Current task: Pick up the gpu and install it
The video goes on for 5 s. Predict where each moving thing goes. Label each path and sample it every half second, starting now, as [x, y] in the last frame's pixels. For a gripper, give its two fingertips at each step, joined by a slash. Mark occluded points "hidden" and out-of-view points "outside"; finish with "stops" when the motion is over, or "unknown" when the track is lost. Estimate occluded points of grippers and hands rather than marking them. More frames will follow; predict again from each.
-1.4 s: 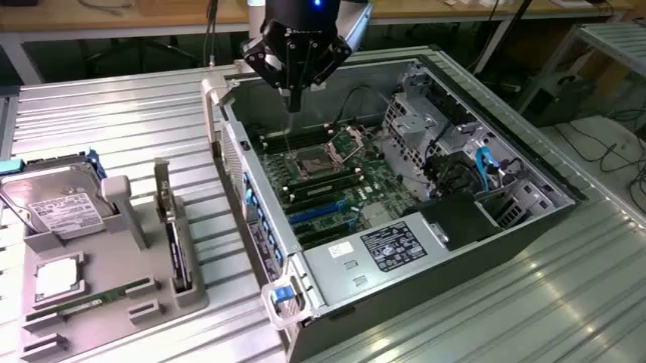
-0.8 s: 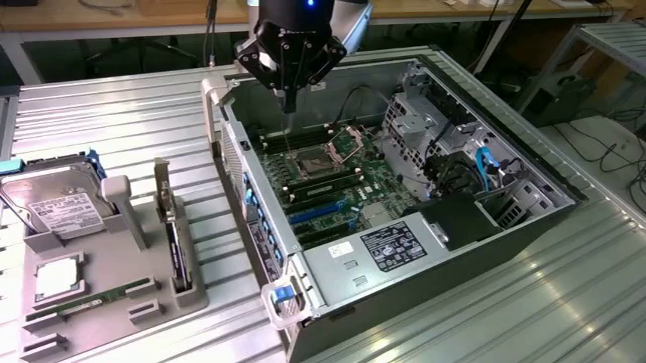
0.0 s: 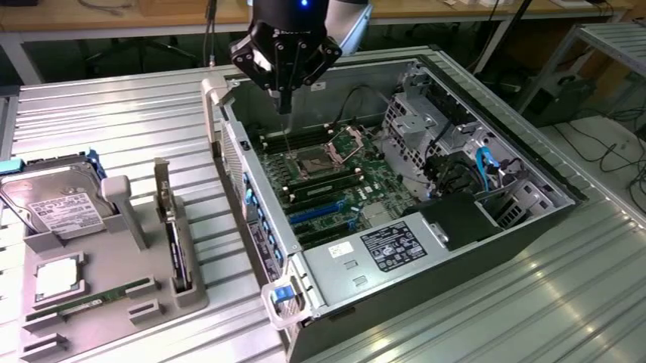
gripper: [284, 108]/[283, 109] [281, 109]/[280, 109] [278, 109]/[278, 109] [274, 110]/[274, 110] [272, 110]/[271, 111] [270, 111]/[269, 111] [267, 111]/[267, 111] [265, 112]/[264, 112] [263, 112]/[262, 112] [260, 113]/[260, 113] [257, 113]/[257, 113]

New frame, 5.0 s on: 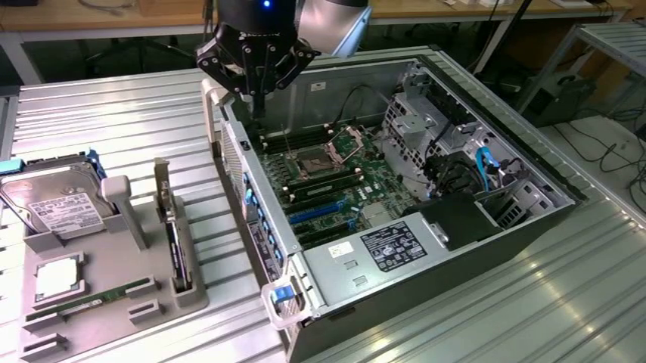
gripper: [257, 113]/[257, 113] [255, 114]/[254, 114] [252, 114]/[252, 114] [250, 114]/[250, 114] [248, 115]/[247, 115] [244, 116]/[243, 116] [239, 117]/[238, 118] [234, 120]/[233, 120] [229, 123]/[229, 123] [224, 126]/[224, 126] [219, 129]/[219, 129]

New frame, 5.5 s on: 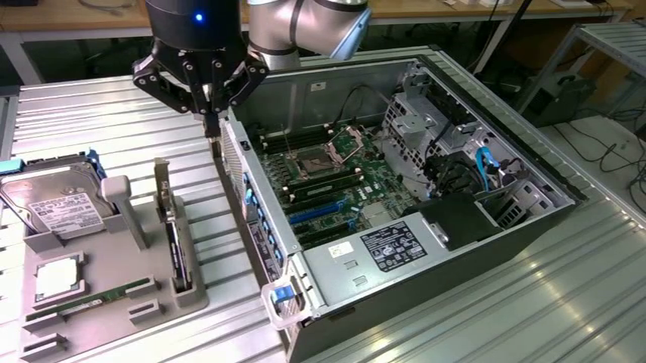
gripper: [213, 132]/[212, 132] [208, 135]/[208, 135] [202, 138]/[202, 138] [188, 145]/[187, 145] [160, 154]/[160, 154] [150, 157]/[149, 158] [140, 160]/[139, 160] [139, 160]/[139, 161] [139, 160]/[139, 161] [140, 160]/[138, 161] [150, 159]/[129, 162]

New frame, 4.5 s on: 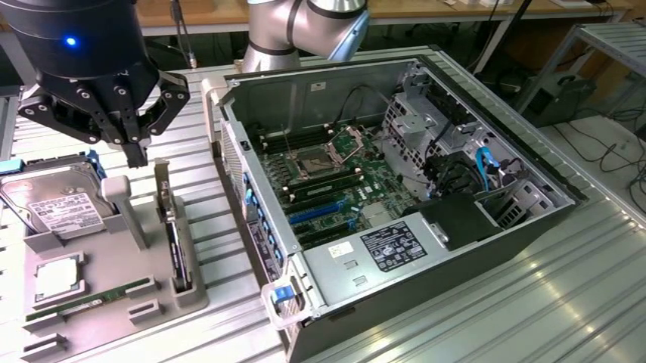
gripper: [140, 160]/[138, 161] [150, 159]/[129, 162] [159, 156]/[118, 163] [165, 155]/[112, 164] [166, 159]/[115, 169] [168, 163]/[117, 174] [169, 165]/[118, 176] [169, 168]/[119, 178] [170, 169]/[120, 180] stops

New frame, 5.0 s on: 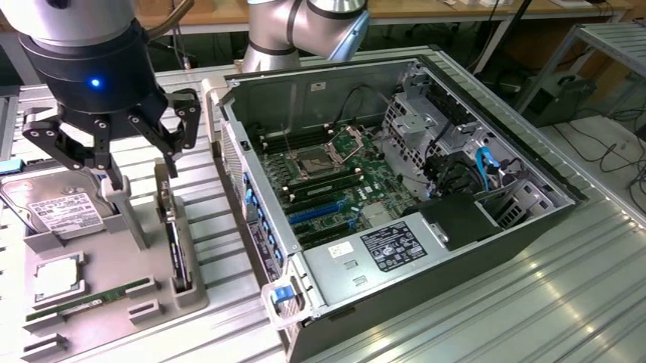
gripper: [171, 173]/[122, 183] [171, 174]/[122, 185] [172, 177]/[123, 187] [173, 180]/[125, 191] [174, 183]/[126, 194] [174, 186]/[127, 197] [175, 189]/[128, 200] [176, 191]/[129, 202] [177, 193]/[130, 204] [179, 196]/[132, 208] [180, 199]/[134, 210]

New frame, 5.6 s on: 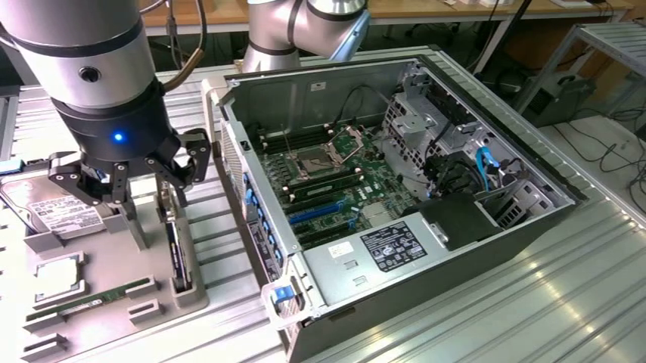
gripper: [181, 202]/[135, 214] [182, 204]/[136, 216] [182, 207]/[137, 218] [183, 210]/[139, 222] [185, 215]/[141, 227] [186, 219]/[142, 231] [188, 222]/[144, 234] [191, 229]/[149, 241] [191, 226]/[150, 238] [189, 228]/[148, 239] [190, 232]/[149, 243]

